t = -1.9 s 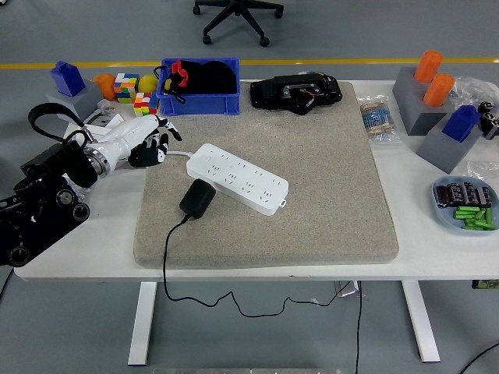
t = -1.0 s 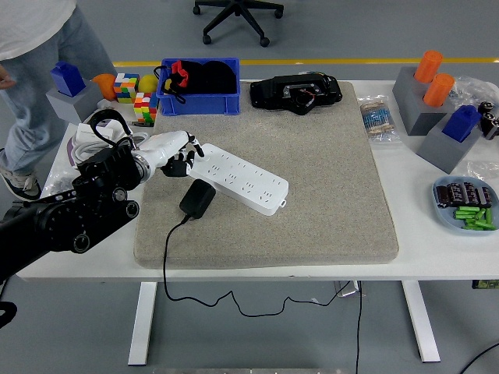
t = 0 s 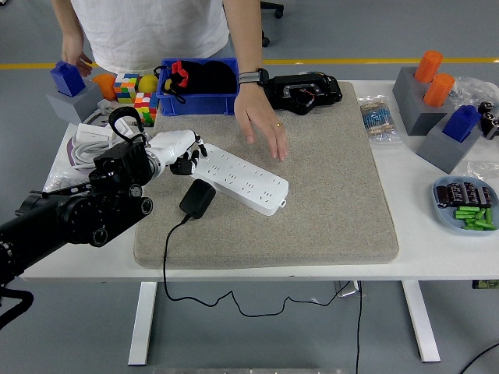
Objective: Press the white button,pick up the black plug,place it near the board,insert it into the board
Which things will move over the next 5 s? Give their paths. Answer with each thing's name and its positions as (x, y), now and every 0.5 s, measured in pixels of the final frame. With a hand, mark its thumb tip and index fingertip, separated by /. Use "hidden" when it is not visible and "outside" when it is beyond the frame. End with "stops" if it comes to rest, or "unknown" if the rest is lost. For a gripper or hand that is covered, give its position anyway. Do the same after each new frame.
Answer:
white and black robot hand: (196, 151)/(206, 156) (200, 152)/(208, 157) (199, 154)/(208, 160) (209, 143)/(219, 147) (208, 154)/(215, 144) (220, 184)/(208, 147) (222, 202)/(212, 163) (211, 210)/(212, 175) (208, 213)/(210, 179) (209, 213)/(210, 180) (208, 211)/(208, 185)
human hand with watch on the right: (250, 142)/(274, 157) (247, 162)/(278, 177) (246, 163)/(278, 177) (246, 161)/(278, 177) (242, 160)/(278, 176) stops
human hand on the left: (92, 62)/(89, 73) (133, 38)/(129, 50) (144, 72)/(140, 79) outside outside outside outside outside outside outside outside

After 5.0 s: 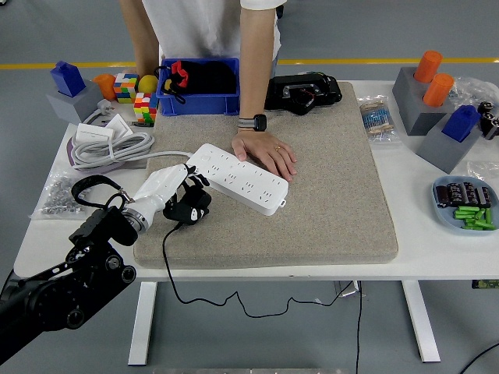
black plug adapter: (193, 205) (199, 198) (207, 181) (211, 169) (206, 167) (204, 168) (203, 170) (204, 172) (205, 174) stops
white and black robot hand: (208, 211)/(208, 185) (214, 204)/(212, 182) (221, 188)/(220, 166) (227, 175)/(225, 153) (221, 173)/(219, 152) (220, 174)/(218, 154) (219, 175)/(218, 156) (220, 177)/(218, 156) (223, 180)/(223, 150) (228, 182)/(226, 141) (239, 174)/(230, 128)

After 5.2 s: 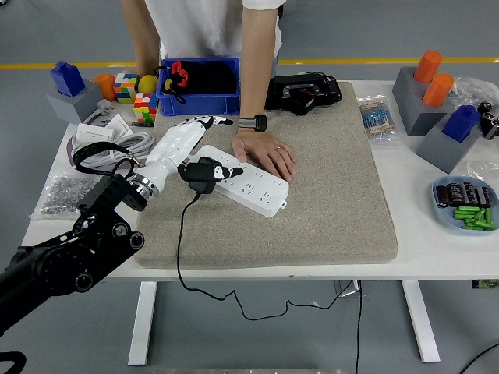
white and black robot hand: (243, 171)/(232, 122) (221, 190)/(213, 145) (213, 199)/(198, 160) (216, 203)/(200, 161) (223, 198)/(208, 157) (228, 196)/(213, 156) (219, 182)/(205, 144) (206, 156)/(191, 121) (142, 136)/(119, 106) (120, 132)/(97, 108) (110, 141)/(89, 119)
human hand with watch on the right: (242, 161)/(279, 178) (242, 161)/(279, 178) (242, 161)/(279, 178) (243, 161)/(280, 178) (243, 161)/(281, 178) (244, 161)/(281, 178) (244, 158)/(277, 175) (244, 151)/(271, 171) outside outside outside
human hand on the left: outside outside outside outside outside outside outside (127, 43)/(123, 51) (19, 9)/(11, 19) outside outside

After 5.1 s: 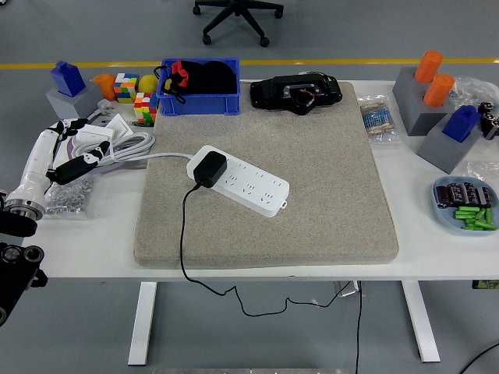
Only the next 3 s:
white and black robot hand: (108, 143)/(87, 121) (95, 138)/(79, 112) (93, 141)/(77, 116) (91, 139)/(76, 114) (89, 137)/(73, 112) stops

